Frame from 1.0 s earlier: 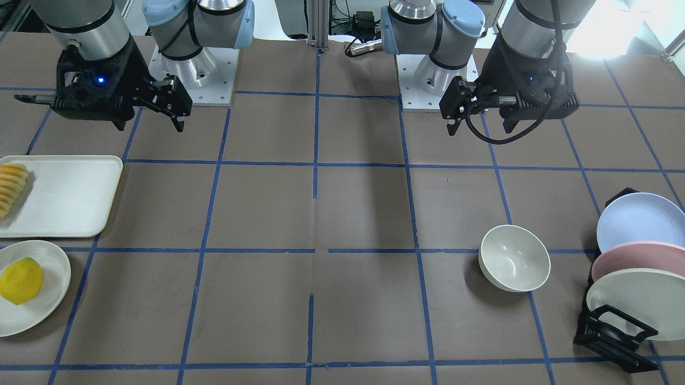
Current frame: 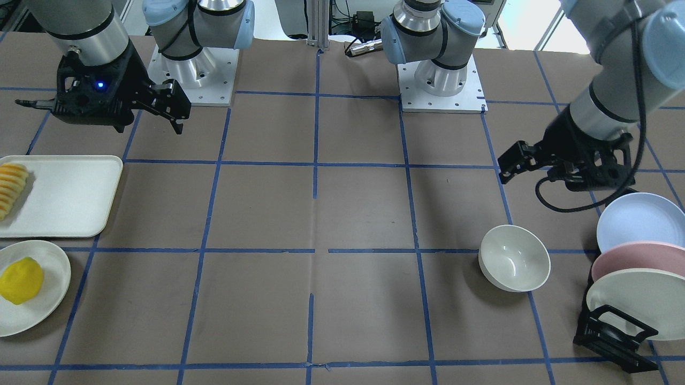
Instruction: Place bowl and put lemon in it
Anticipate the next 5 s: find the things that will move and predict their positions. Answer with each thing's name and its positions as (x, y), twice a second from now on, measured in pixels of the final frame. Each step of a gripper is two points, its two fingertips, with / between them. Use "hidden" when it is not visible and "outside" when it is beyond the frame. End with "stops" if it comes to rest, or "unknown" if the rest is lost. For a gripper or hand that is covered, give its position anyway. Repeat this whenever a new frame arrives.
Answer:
white bowl: (515, 258) (515, 258) (515, 258) (514, 258) (511, 256) (494, 252) (456, 245) (407, 240) (346, 240) (315, 242) (315, 245)
yellow lemon: (20, 280) (20, 280) (20, 280) (20, 280) (19, 281) (21, 277) (29, 262) (60, 251) (121, 246) (176, 241) (225, 236)
robot's left gripper: (545, 176)/(500, 178) (556, 229)/(517, 231) (555, 244)/(519, 246) (549, 251)/(516, 252) (536, 254)/(526, 255) (535, 254)/(535, 254) (514, 246)/(514, 246) (409, 240)/(409, 240) (352, 237)/(352, 237) (348, 249)/(346, 249) (411, 239)/(370, 240)
robot's right gripper: (180, 131)/(127, 129) (125, 188)/(75, 184) (63, 244)/(13, 246) (47, 264)/outside (44, 276)/outside (39, 278)/(6, 280) (37, 261)/(5, 262) (84, 245)/(52, 244) (153, 241)/(123, 237) (189, 237)/(160, 234) (237, 230)/(209, 227)

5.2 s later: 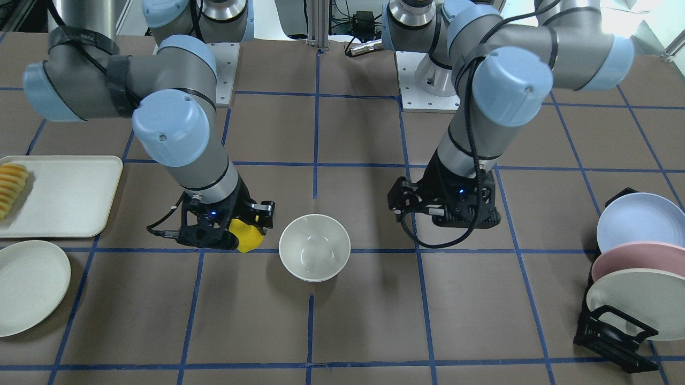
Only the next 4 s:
yellow lemon: (245, 234) (274, 242) (303, 251) (316, 254) stops
robot's left gripper: (446, 220)/(400, 218) (500, 172)/(449, 167) (500, 153)/(449, 146) (498, 147)/(447, 141) (498, 145)/(447, 138) (499, 144)/(447, 137) (499, 143)/(447, 137) (500, 146)/(448, 139) (509, 144)/(457, 140)
robot's right gripper: (262, 229)/(235, 227) (318, 239)/(291, 238) (328, 247)/(303, 244) (329, 249)/(304, 246) (328, 249)/(301, 246) (324, 243)/(283, 238) (248, 195)/(202, 186) (193, 151)/(143, 142) (190, 138)/(140, 131)

